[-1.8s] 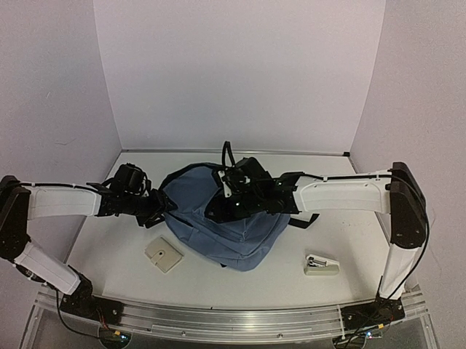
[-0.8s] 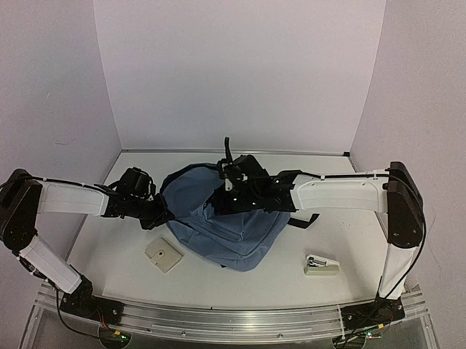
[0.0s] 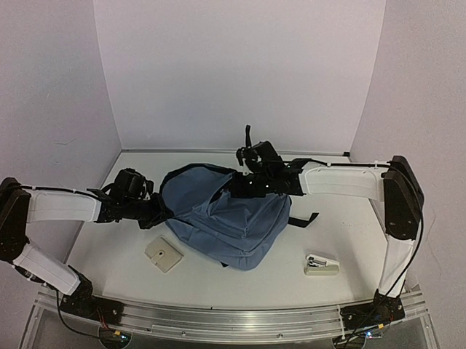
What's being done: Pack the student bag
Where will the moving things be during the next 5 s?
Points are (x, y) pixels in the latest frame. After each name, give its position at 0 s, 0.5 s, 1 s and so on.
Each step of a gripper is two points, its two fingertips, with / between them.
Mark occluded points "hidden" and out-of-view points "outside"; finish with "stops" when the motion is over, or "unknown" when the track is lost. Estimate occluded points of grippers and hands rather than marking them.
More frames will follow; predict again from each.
blue backpack: (225, 214) (224, 214) (227, 213) (229, 212) (231, 213) (227, 222) (225, 228) (223, 230) (221, 232) stops
robot's left gripper: (171, 215)/(171, 215) (153, 223)/(168, 214) (179, 193)/(199, 190) (207, 184)/(225, 186) (219, 192)/(219, 192) (218, 206)/(218, 207) (203, 216)/(203, 216) (200, 216)/(201, 216) (189, 219)/(202, 220) (193, 202)/(213, 204) (196, 210)/(202, 211)
robot's right gripper: (233, 188)/(233, 188) (234, 181)/(234, 181) (237, 178)/(237, 178) (238, 180)/(238, 180) (239, 181)/(239, 181) (249, 178)/(249, 178) (249, 183)/(249, 183) (249, 184)/(249, 184) (249, 180)/(260, 182) (260, 161)/(279, 168) (281, 218)/(298, 225)

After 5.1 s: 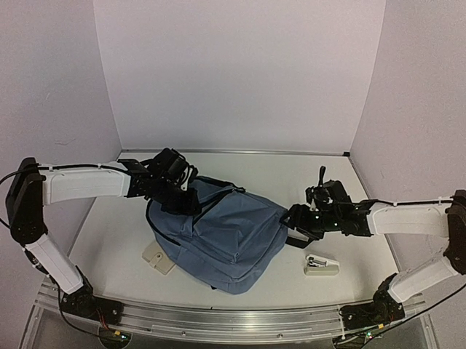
blue backpack: (218, 231) (211, 227) (208, 222) (215, 221) (218, 222) (220, 221) (222, 220) (224, 219) stops
beige wallet: (161, 257) (160, 263) (160, 267) (160, 267) (160, 267) (160, 267) (160, 267) (160, 267) (160, 267) (160, 267) (184, 263)
robot's left gripper: (195, 211)/(200, 211) (194, 214)/(195, 214) (193, 214)/(193, 214) (202, 210)/(202, 210) (205, 211)/(205, 210) (206, 211)/(206, 211) (206, 211)/(206, 211) (191, 213)/(208, 205) (144, 234)/(169, 222) (137, 268)/(164, 258) (166, 269)/(191, 260)
robot's right gripper: (281, 221)/(297, 229) (274, 223)/(274, 223) (260, 184)/(271, 188) (230, 162)/(252, 166) (211, 190)/(235, 188) (227, 192)/(228, 192) (233, 185)/(233, 185) (238, 182)/(238, 182) (241, 180)/(241, 180) stops

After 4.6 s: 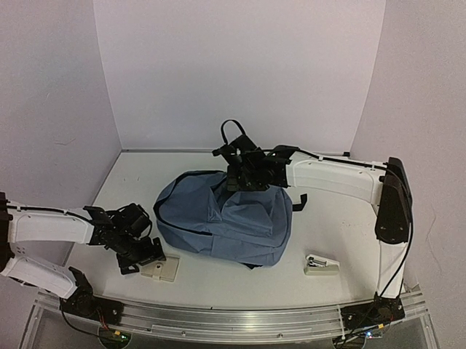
blue backpack: (226, 218) (227, 217) (234, 216) stops
beige wallet: (160, 267) (187, 263) (194, 264) (194, 264) (194, 264) (193, 265) (189, 267) (183, 245) (175, 199) (199, 204) (201, 205)
robot's left gripper: (139, 269)/(165, 258) (170, 271)/(196, 264) (180, 276)/(210, 279) (176, 253)/(205, 263) (185, 257)/(208, 266) (184, 258)/(211, 269) (192, 260)/(204, 265) (174, 265)/(186, 268) (168, 199)/(179, 198) (190, 198)/(209, 197) (177, 191)/(194, 182)

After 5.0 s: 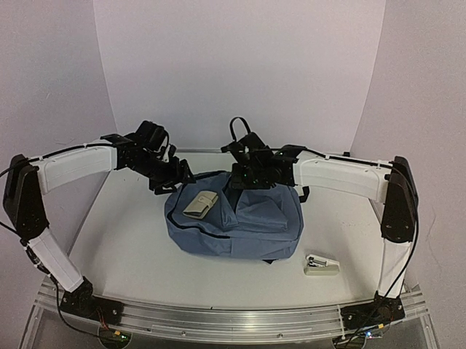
beige wallet: (201, 205) (201, 205) (206, 204) (207, 206) (210, 205) (209, 196) (208, 186) (219, 186) (224, 186) hidden hidden
robot's left gripper: (177, 190)/(196, 182) (185, 204)/(198, 193) (193, 209)/(204, 197) (194, 214)/(203, 204) (205, 208)/(211, 200) (205, 198)/(205, 197) (192, 175)/(193, 174) (212, 184)/(212, 184) (217, 192)/(217, 192) (230, 196)/(231, 195) (247, 197)/(248, 197)

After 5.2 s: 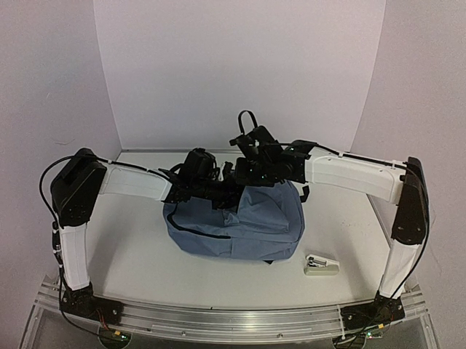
robot's left gripper: (248, 200)/(251, 197) (224, 197)/(237, 188) (184, 193)/(202, 184) (156, 202)/(175, 192) (159, 208)/(179, 198) (163, 209)/(182, 200) stops
robot's right gripper: (244, 175)/(244, 175) (245, 174)/(245, 174) (244, 147)/(275, 154) (284, 224)/(311, 228) (315, 224)/(331, 242) (318, 235)/(324, 253) (311, 239)/(315, 255) (307, 242)/(312, 258) (314, 239)/(319, 256) (315, 248)/(320, 263) (313, 253)/(317, 265)

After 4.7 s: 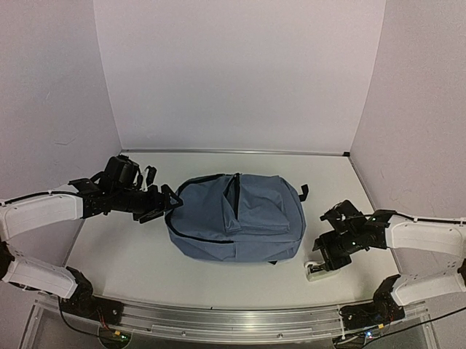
cream stapler: (321, 270) (318, 267) (318, 261) (319, 225) (294, 197) (245, 197) (221, 201) (215, 203) (212, 204) (202, 199) (195, 193)
robot's left gripper: (163, 212)/(182, 203) (163, 212)/(182, 203) (163, 212)/(181, 202) (164, 207)/(182, 197) (171, 199)/(187, 187) (177, 188)/(189, 174) (200, 196)/(214, 187) (211, 194)/(223, 188) (216, 191)/(220, 189) (197, 189)/(203, 185) (187, 180)/(193, 175)
robot's right gripper: (314, 251)/(320, 265) (312, 255)/(316, 264) (312, 258)/(312, 259) (314, 221)/(314, 222) (300, 193)/(301, 194) (244, 202)/(244, 203) (216, 209)/(217, 209) (210, 213)/(211, 213) (210, 212)/(214, 211) (205, 202)/(227, 198) (228, 185)/(248, 184)

